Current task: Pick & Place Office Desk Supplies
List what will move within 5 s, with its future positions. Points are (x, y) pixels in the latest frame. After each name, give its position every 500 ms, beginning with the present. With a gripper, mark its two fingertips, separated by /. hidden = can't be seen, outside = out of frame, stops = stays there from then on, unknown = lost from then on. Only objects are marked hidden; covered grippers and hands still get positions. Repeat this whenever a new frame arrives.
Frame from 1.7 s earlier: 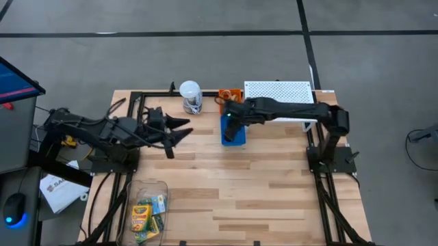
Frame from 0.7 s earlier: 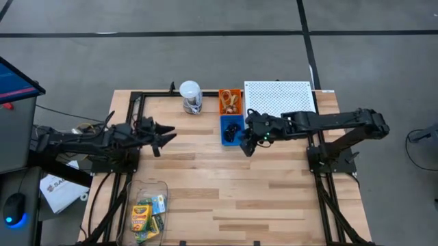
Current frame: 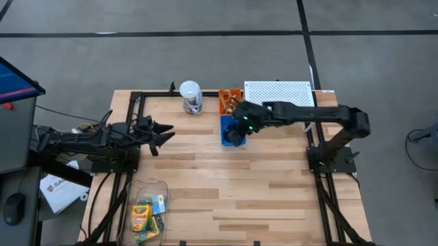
clear plastic bin of crayon boxes: (144, 215) (144, 215) (144, 215) (144, 215) (144, 215) (144, 215) (144, 215) (179, 209) (206, 192) (216, 170) (215, 168)
robot's left gripper: (174, 127)/(176, 133) (173, 124)/(174, 130) (173, 125)/(174, 130) (174, 130)/(175, 136) (180, 159)/(180, 167) (163, 172)/(163, 179) (156, 179)/(156, 186) (169, 181)/(170, 183) (188, 160)/(188, 160) (194, 156)/(194, 156) (191, 156)/(191, 156)
robot's right gripper: (230, 132)/(234, 128) (224, 112)/(228, 107) (226, 144)/(228, 138) (219, 151)/(222, 145) (220, 150)/(222, 144) (223, 170)/(222, 163) (226, 175)/(225, 168) (230, 176)/(229, 170) (243, 168)/(242, 161) (257, 155)/(255, 148) (253, 156)/(251, 148)

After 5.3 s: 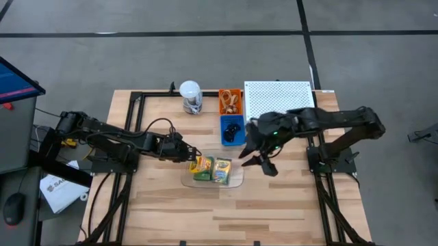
clear plastic bin of crayon boxes: (213, 169) (213, 163) (213, 162) (213, 162) (214, 162) (214, 162) (215, 162) (217, 161) (214, 159) (212, 152) (230, 134)
robot's left gripper: (190, 156)/(190, 156) (189, 151)/(189, 151) (189, 150)/(189, 150) (189, 150)/(189, 150) (190, 150)/(190, 150) (191, 150)/(191, 150) (191, 151)/(192, 151) (189, 147)/(192, 147) (188, 143)/(191, 143) (180, 137)/(182, 137) (178, 135)/(179, 136)
robot's right gripper: (242, 166)/(240, 159) (231, 181)/(226, 171) (217, 182)/(215, 172) (212, 186)/(211, 175) (215, 189)/(215, 178) (215, 189)/(215, 181) (215, 183)/(215, 183) (214, 182)/(214, 182) (212, 179)/(212, 179) (208, 172)/(208, 172) (225, 158)/(225, 158)

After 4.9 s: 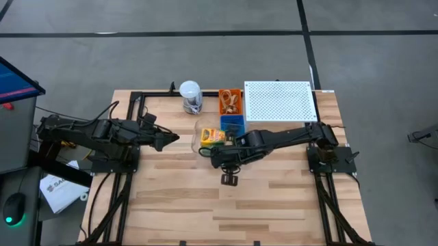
clear plastic bin of crayon boxes: (224, 140) (253, 108) (283, 89) (296, 92) (311, 100) (307, 95) (307, 94) (305, 93) (306, 94) (305, 95) (302, 96)
robot's left gripper: (178, 135)/(180, 137) (177, 134)/(179, 136) (175, 127)/(178, 129) (175, 122)/(177, 124) (175, 118)/(177, 120) stops
robot's right gripper: (222, 162)/(222, 162) (239, 124)/(239, 124) (260, 92)/(260, 92) (276, 89)/(276, 89) (288, 95)/(288, 95) (285, 92)/(285, 92) (287, 89)/(287, 89) (285, 90)/(285, 90) (284, 92)/(284, 92) (284, 97)/(284, 97) (281, 95)/(281, 95)

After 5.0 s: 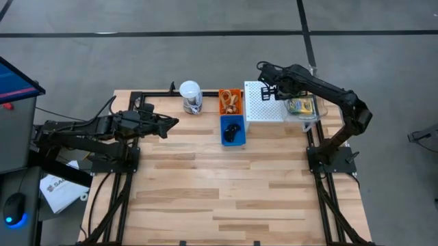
robot's left gripper: (178, 119)/(179, 119) (178, 119)/(179, 119) (178, 119)/(179, 120) (178, 119)/(179, 120) (178, 120)/(179, 121) (178, 121)/(179, 121) (180, 135)/(181, 136) (197, 149)/(200, 153) (213, 133)/(216, 135) (222, 128)/(226, 130) (212, 120)/(216, 122)
robot's right gripper: (281, 95)/(281, 95) (281, 93)/(281, 93) (281, 93)/(281, 93) (281, 92)/(282, 92) (274, 89)/(280, 89) (273, 80)/(280, 80) (242, 101)/(247, 96) (253, 137)/(259, 133) (261, 149)/(268, 145) (263, 150)/(270, 147) (266, 147)/(272, 144)

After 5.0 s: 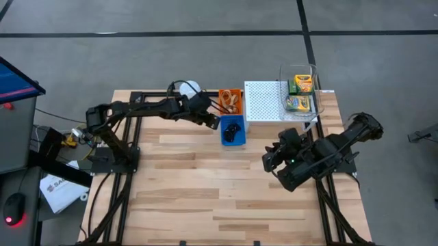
blue basket with black cable: (233, 131) (233, 131) (233, 131) (232, 132) (224, 142) (214, 157) (208, 169) (204, 177) (200, 185) (206, 183) (207, 180)
robot's left gripper: (212, 120)/(216, 122) (218, 130)/(222, 131) (221, 132)/(225, 133) (221, 133)/(221, 133) (215, 135)/(215, 135) (206, 149)/(206, 149) (203, 163)/(203, 163) (200, 167)/(200, 167) (195, 174)/(195, 174) (202, 172)/(203, 173) (207, 159)/(207, 165)
robot's right gripper: (266, 147)/(272, 144) (266, 144)/(272, 141) (266, 145)/(273, 142) (266, 146)/(273, 142) (265, 145)/(271, 142) (258, 152)/(263, 145) (242, 165)/(241, 156) (238, 183)/(233, 179) (224, 187)/(220, 184) (219, 180)/(216, 176) (217, 179)/(214, 174)

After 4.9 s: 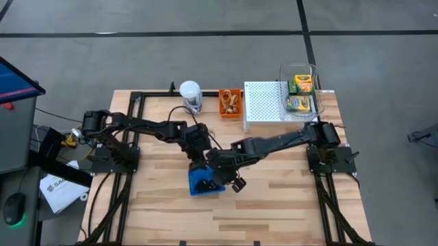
blue basket with black cable: (207, 180) (207, 180) (207, 180) (207, 180) (207, 180) (211, 171) (215, 161) (219, 152) (239, 108) (250, 89) (257, 80)
robot's left gripper: (206, 164)/(206, 169) (191, 149)/(192, 156) (178, 159)/(179, 165) (173, 171)/(174, 178) (172, 179)/(173, 185) (174, 179)/(175, 186) (174, 179)/(175, 185) (178, 174)/(179, 179) (181, 167)/(183, 172) (188, 153)/(190, 158) (190, 149)/(192, 153)
robot's right gripper: (218, 180)/(214, 175) (210, 179)/(207, 174) (208, 196)/(205, 192) (207, 204)/(205, 198) (207, 198)/(206, 192) (209, 199)/(208, 194) (210, 187)/(210, 186) (223, 165)/(223, 165) (242, 114)/(242, 114) (252, 97)/(252, 97) (255, 89)/(255, 89)

